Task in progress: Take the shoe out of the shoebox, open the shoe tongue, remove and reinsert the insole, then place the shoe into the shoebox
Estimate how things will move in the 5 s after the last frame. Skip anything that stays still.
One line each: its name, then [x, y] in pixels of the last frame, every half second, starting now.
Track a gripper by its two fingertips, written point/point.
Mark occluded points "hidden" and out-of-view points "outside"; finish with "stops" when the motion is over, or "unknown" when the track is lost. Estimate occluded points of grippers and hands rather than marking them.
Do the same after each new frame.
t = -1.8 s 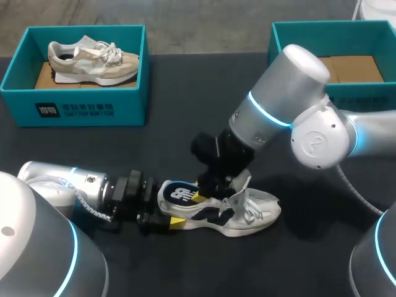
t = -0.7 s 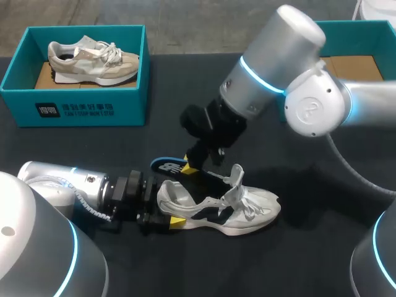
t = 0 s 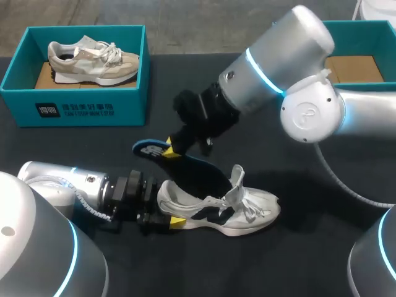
black insole with white logo: [185, 170] [187, 150] [186, 132] [197, 116] [213, 108] [228, 100] [240, 103] [247, 99] [258, 105] [270, 114] [275, 117]
robot's right gripper: [165, 155]/[165, 154] [165, 129]/[165, 128] [171, 127]/[171, 126] [179, 97]/[179, 96] [205, 99]/[204, 98] [217, 83]/[217, 82] [232, 85]/[232, 84] [242, 75]/[242, 74] [258, 82]/[258, 82] [273, 94]/[273, 93] [274, 92]/[274, 92]

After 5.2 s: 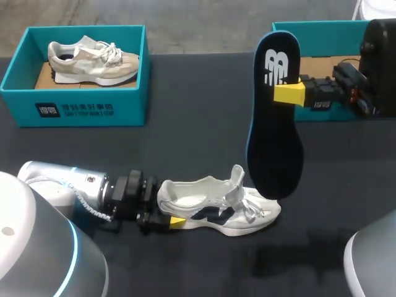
black insole with white logo: [275, 117] [275, 122] [279, 127] stops
robot's left gripper: [188, 195]/[185, 220] [188, 195]/[185, 220] [188, 195]/[185, 220] [188, 191]/[184, 219] [178, 186]/[173, 214] [174, 182]/[165, 209] [174, 181]/[165, 209] [172, 185]/[161, 213] [167, 175]/[156, 204] [167, 178]/[157, 207] [173, 177]/[163, 207]
robot's right gripper: [274, 93]/[273, 92] [273, 96]/[272, 95] [276, 101]/[276, 100] stops

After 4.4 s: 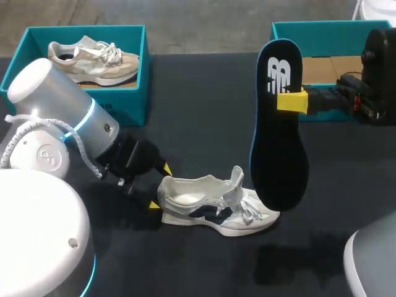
white sneaker with black logo: [217, 205] [217, 205] [217, 205] [217, 205] [217, 205] [217, 205] [217, 205] [217, 205] [218, 205] [217, 202] [209, 199]
robot's left gripper: [167, 177]/[157, 206] [172, 176]/[162, 206] [172, 177]/[162, 206] [178, 168]/[168, 198] [186, 160]/[177, 190] [204, 162]/[197, 191] [209, 171]/[204, 195] [209, 180]/[206, 194] [210, 188]/[210, 191] [211, 186]/[211, 188] [205, 180]/[205, 181]

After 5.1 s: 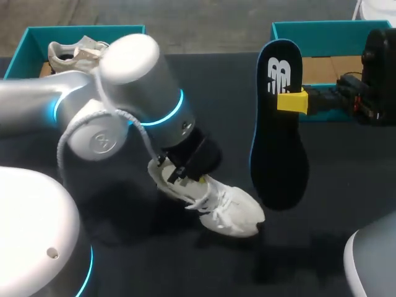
white sneaker with black logo: [207, 198] [201, 202] [194, 206] [192, 213] [191, 222] [190, 230] [194, 234] [197, 233] [200, 231] [203, 230] [204, 229]
robot's left gripper: [203, 178]/[202, 180] [199, 178]/[198, 180] [193, 179]/[192, 180] [194, 191]/[192, 191] [201, 203]/[199, 204] [201, 211]/[199, 211] [204, 216]/[203, 216] [210, 218]/[208, 218] [213, 210]/[211, 210] [216, 212]/[214, 213] [225, 211]/[214, 213]

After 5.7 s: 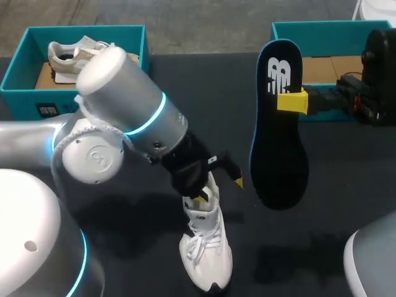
black insole with white logo: [279, 127] [279, 127] [280, 127] [283, 126] [286, 126] [286, 115] [281, 92] [277, 80] [272, 79] [268, 88] [263, 97]
robot's left gripper: [239, 185]/[209, 199] [231, 161]/[206, 182] [215, 132]/[200, 158] [196, 115]/[195, 142] [195, 116]/[195, 143] [194, 116]/[195, 143] [195, 116]/[195, 143] [194, 116]/[195, 143] [195, 115]/[195, 143] [195, 115]/[195, 143] [196, 113]/[198, 139]
robot's right gripper: [277, 102]/[277, 101] [277, 102]/[277, 101] [277, 102]/[277, 101] [277, 102]/[277, 101] [277, 102]/[277, 101] [287, 86]/[286, 86] [279, 58]/[278, 58] [272, 47]/[272, 48] [265, 50]/[264, 50] [256, 59]/[256, 60] [255, 65]/[255, 66]

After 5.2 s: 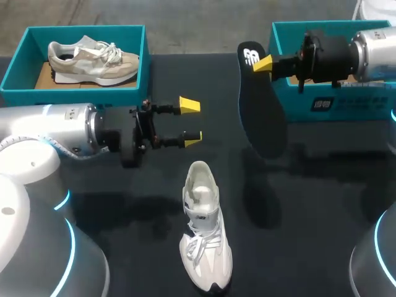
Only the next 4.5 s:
robot's left gripper: [199, 109]/[200, 135] [211, 97]/[212, 124] [229, 93]/[229, 120] [245, 92]/[244, 117] [256, 96]/[255, 107] [259, 98]/[258, 106] [260, 98]/[258, 106] [260, 98]/[258, 103] stops

